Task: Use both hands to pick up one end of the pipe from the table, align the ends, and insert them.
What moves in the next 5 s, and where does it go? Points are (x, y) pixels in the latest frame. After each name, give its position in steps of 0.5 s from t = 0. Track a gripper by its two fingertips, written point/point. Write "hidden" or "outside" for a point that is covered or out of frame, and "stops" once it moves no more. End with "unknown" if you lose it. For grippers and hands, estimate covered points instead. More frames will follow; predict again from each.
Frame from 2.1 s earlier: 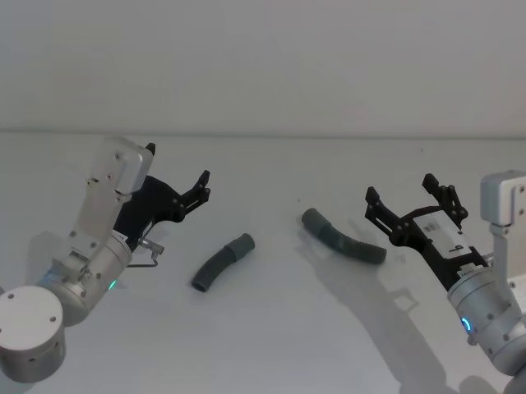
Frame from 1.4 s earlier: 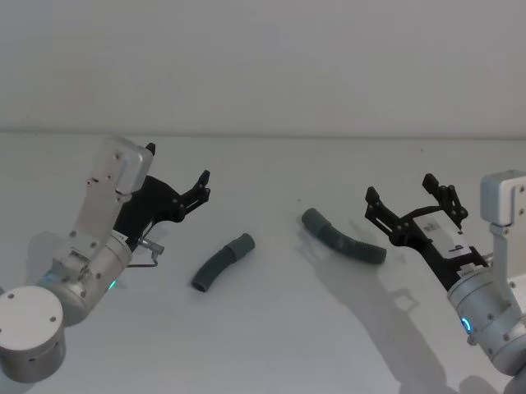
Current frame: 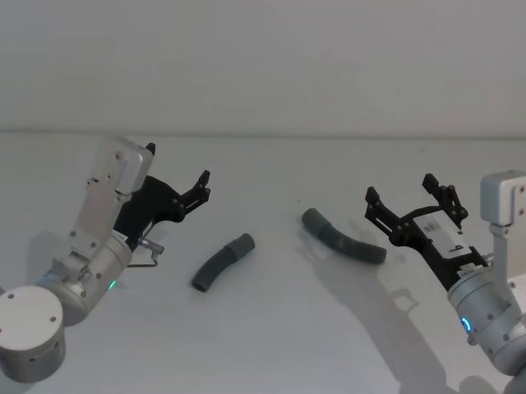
robot's left gripper: (154, 145)/(206, 173) (154, 145)/(206, 173) (174, 145)/(221, 176) (204, 161)/(244, 195) (211, 180)/(250, 213) (207, 197)/(248, 230) (203, 216)/(243, 247) (210, 225)/(249, 256) (219, 232)/(255, 266) (219, 236)/(254, 271) (218, 237)/(253, 272)
robot's right gripper: (371, 191)/(426, 178) (371, 192)/(426, 178) (360, 187)/(410, 169) (335, 199)/(375, 174) (322, 207)/(355, 180) (323, 222)/(353, 193) (327, 232)/(356, 203) (328, 238)/(356, 209) (326, 243)/(353, 214) (322, 253)/(347, 222) (320, 258)/(343, 227)

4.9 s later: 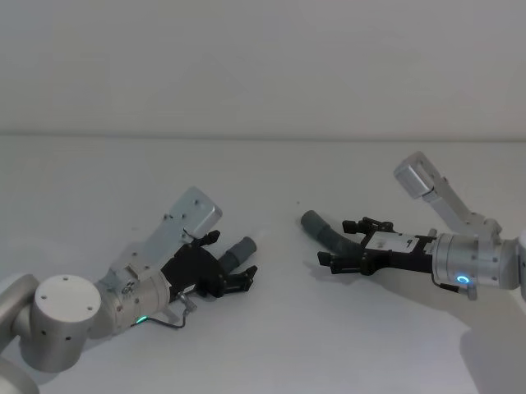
gray hose with wide cuff: (340, 242) (339, 242) (338, 243) (332, 247) stops
robot's left gripper: (218, 237)/(253, 272) (217, 237)/(251, 272) (216, 237)/(251, 272) (216, 237)/(250, 272) (217, 238)/(249, 270) (218, 239)/(248, 269) (220, 241)/(246, 267) (221, 242)/(244, 265) (223, 244)/(242, 263) (225, 246)/(240, 262) (226, 247)/(239, 260)
robot's right gripper: (320, 257)/(343, 226) (318, 261)/(341, 230) (319, 261)/(339, 234) (325, 254)/(334, 242) stops

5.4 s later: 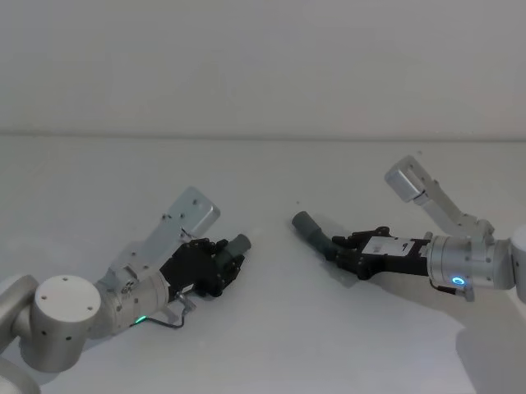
gray hose with white connector: (225, 258) (226, 254) (231, 237) (241, 225) (244, 228) (248, 232) (246, 241) (245, 250) (244, 253) stops
gray hose with wide cuff: (329, 246) (332, 241) (349, 222) (362, 215) (374, 217) (386, 220) (383, 220) (375, 229) (375, 247) (383, 256) (381, 255)
robot's left gripper: (226, 247)/(239, 260) (227, 243)/(240, 257) (232, 224)/(244, 240) (243, 210)/(254, 229) (252, 209)/(260, 229) (255, 217)/(259, 238) (255, 232)/(255, 251) (254, 240)/(252, 258) stops
robot's right gripper: (327, 252)/(333, 244) (330, 248)/(337, 239) (346, 231)/(353, 220) (359, 226)/(367, 213) (370, 228)/(376, 214) (387, 231)/(390, 216) (397, 231)/(397, 217) (377, 238)/(374, 224) (383, 260)/(378, 245) (393, 269)/(388, 254) (392, 266)/(386, 252)

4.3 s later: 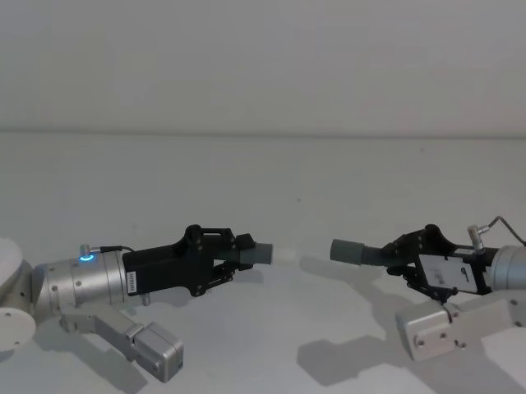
gray hose with wide cuff: (384, 257) (382, 255) (375, 255) (362, 257) (353, 260) (349, 263) (348, 264) (349, 263) stops
robot's right gripper: (390, 268)/(385, 253) (393, 268)/(388, 253) (385, 265)/(379, 250) (371, 269)/(365, 254) (363, 270)/(356, 255) (359, 275)/(352, 260) stops

